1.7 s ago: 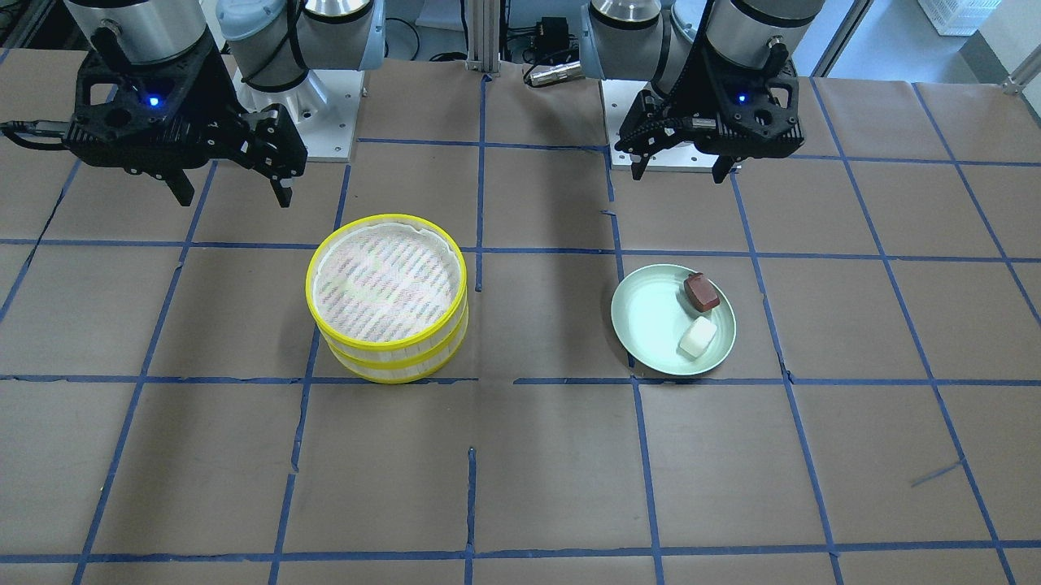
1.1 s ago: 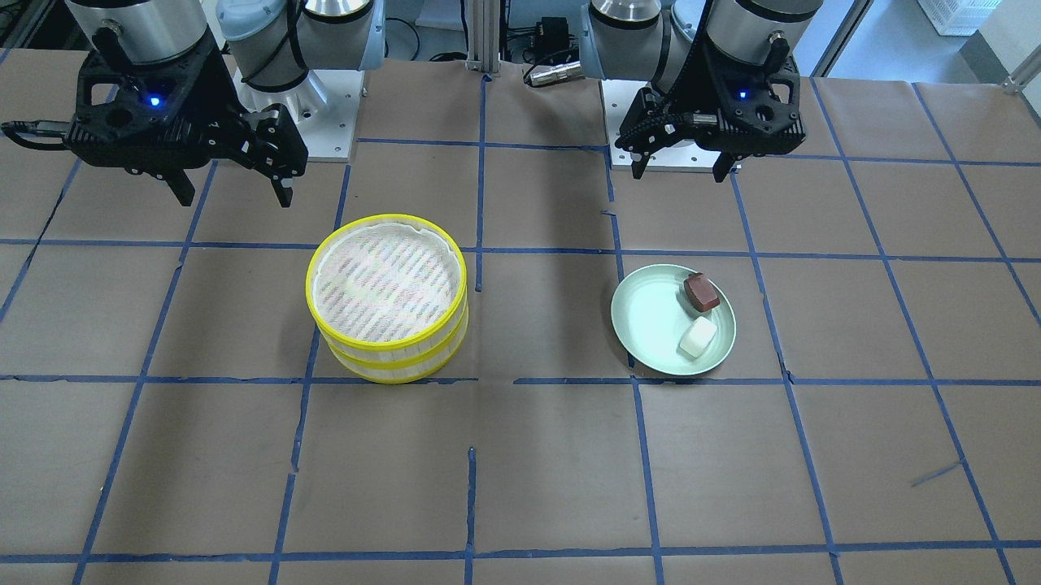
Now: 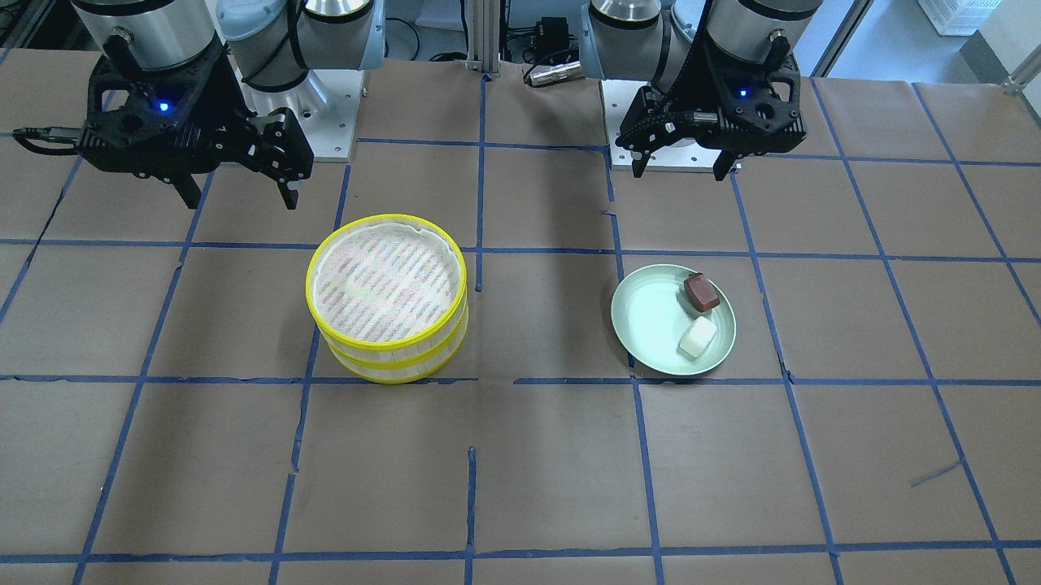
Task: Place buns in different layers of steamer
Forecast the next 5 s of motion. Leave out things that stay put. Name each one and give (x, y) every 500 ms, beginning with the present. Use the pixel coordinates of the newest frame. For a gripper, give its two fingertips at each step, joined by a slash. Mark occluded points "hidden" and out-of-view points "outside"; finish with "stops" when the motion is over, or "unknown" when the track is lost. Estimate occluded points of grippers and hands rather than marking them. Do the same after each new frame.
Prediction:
robot's left gripper: (712, 176)/(638, 173) (713, 174)/(639, 172) (726, 173)/(650, 171) (740, 169)/(661, 169) (747, 167)/(668, 169) (747, 171)/(668, 173) (746, 181)/(668, 183) stops

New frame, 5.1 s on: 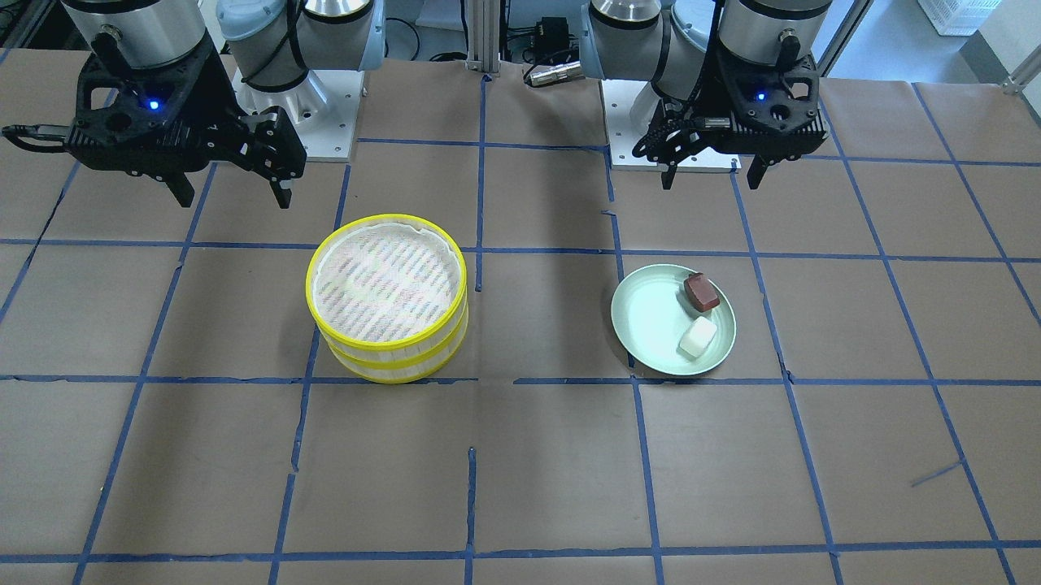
robot's left gripper: (747, 183)/(668, 184) (750, 179)/(671, 180) (750, 178)/(670, 180) (749, 179)/(669, 180) (747, 186)/(669, 187) (751, 188)/(674, 188) (768, 213)/(695, 211) (760, 307)/(696, 301) (738, 326)/(680, 316) (726, 330)/(672, 320) (725, 335)/(673, 325)
robot's right gripper: (282, 202)/(194, 200) (282, 202)/(194, 200) (283, 201)/(194, 199) (283, 201)/(194, 199) (282, 201)/(194, 199) (282, 201)/(194, 200) (282, 202)/(194, 200) (282, 202)/(194, 200) (282, 202)/(194, 200) (293, 220)/(208, 220) (332, 304)/(262, 306)

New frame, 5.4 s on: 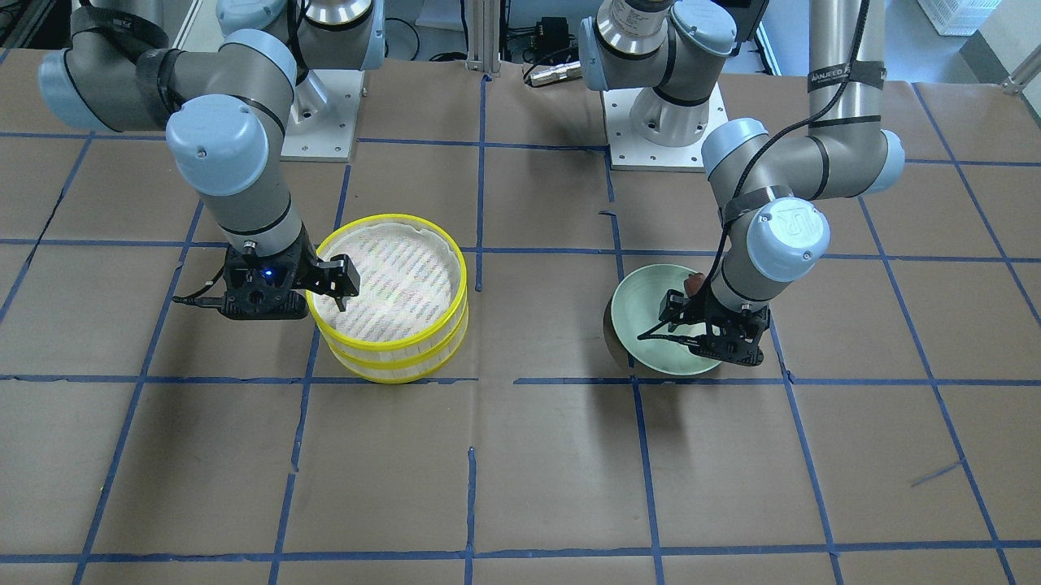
upper yellow steamer tier: (387, 292) (387, 295) (387, 297) (341, 295) (284, 292) (222, 280) (158, 263) (143, 259) (130, 257) (126, 257) (187, 271)
white bun: hidden hidden hidden hidden (730, 257) (659, 276) (539, 310) (474, 324) (413, 337) (386, 350) (387, 353)
robot's left gripper: (720, 336)/(672, 327) (713, 336)/(674, 328) (704, 338)/(696, 336) (730, 327)/(723, 326) (752, 261)/(744, 259) (694, 253)/(686, 252) (552, 299)/(545, 298) (447, 316)/(442, 316) (429, 294)/(391, 297) (504, 315)/(437, 309) (682, 319)/(615, 311)
robot's right gripper: (340, 304)/(277, 305) (335, 292)/(279, 293) (316, 292)/(301, 292) (307, 280)/(301, 280) (235, 278)/(228, 278) (108, 260)/(101, 259) (66, 246)/(59, 245) (56, 238)/(49, 237) (41, 239)/(34, 238) (36, 239)/(29, 238) (51, 244)/(43, 243)

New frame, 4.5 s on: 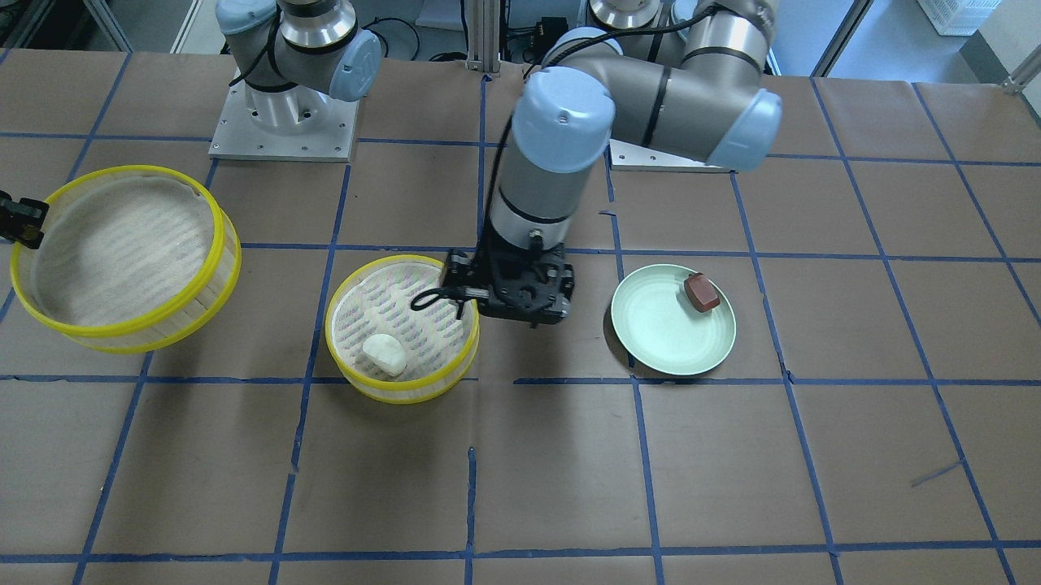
upper yellow steamer tier: (125, 257) (193, 272) (261, 287) (327, 300) (389, 303) (397, 310) stops
brown bun: (701, 291) (701, 291) (701, 291) (701, 291) (701, 291) (701, 291) (704, 294) (707, 298) (668, 299) (640, 293) (619, 285)
robot's left gripper: (519, 319)/(452, 312) (694, 316)/(627, 308) (747, 294)/(689, 301) (751, 276)/(701, 295) (736, 283)/(690, 302) (724, 287)/(681, 304) (704, 292)/(693, 296) (710, 300)/(705, 301) (663, 297)/(659, 298) (598, 285)/(593, 286) (600, 281)/(595, 282)
robot's right gripper: (36, 239)/(29, 238) (56, 246)/(49, 245) (174, 273)/(166, 272) (257, 301)/(250, 301) (313, 301)/(307, 301) (316, 306)/(309, 306) stops

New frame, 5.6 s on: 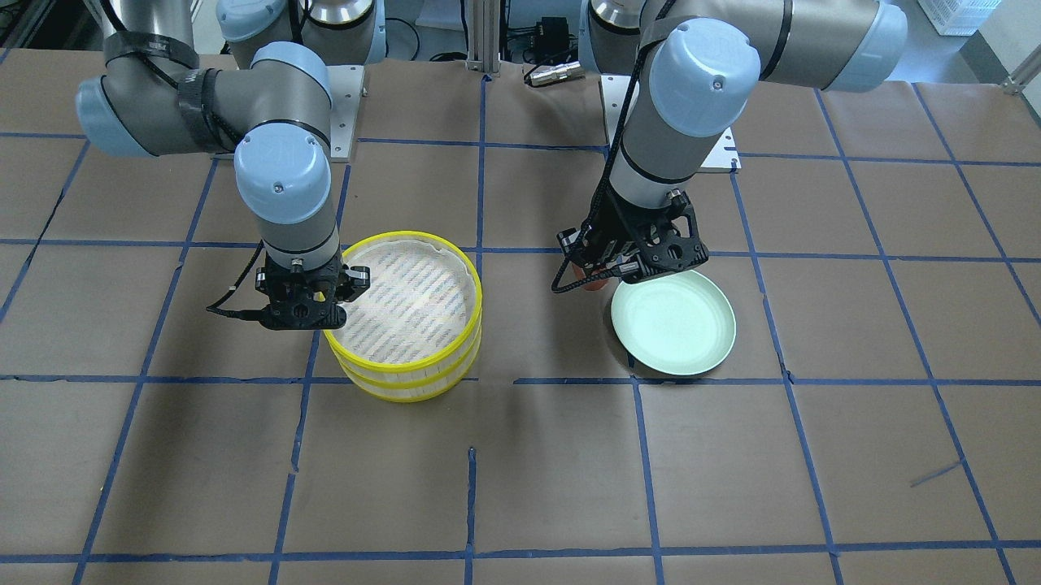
brown bun: (592, 275) (537, 286) (483, 297) (421, 310) (357, 325) (362, 332) (371, 335) stops
robot's left gripper: (593, 270)/(589, 272) (565, 284)/(560, 284) (491, 294)/(486, 295) (449, 280)/(418, 288) (467, 273)/(404, 283) (489, 282)/(423, 287) (627, 297)/(554, 281) (737, 219)/(662, 209) (759, 195)/(683, 190) (762, 187)/(687, 182) (761, 187)/(685, 182)
robot's right gripper: (328, 304)/(314, 305) (324, 292)/(254, 291) (278, 226)/(193, 224) (272, 205)/(185, 203) (271, 200)/(184, 199) (273, 199)/(186, 198) (276, 195)/(189, 193) (316, 189)/(231, 187) (305, 196)/(219, 192) stops

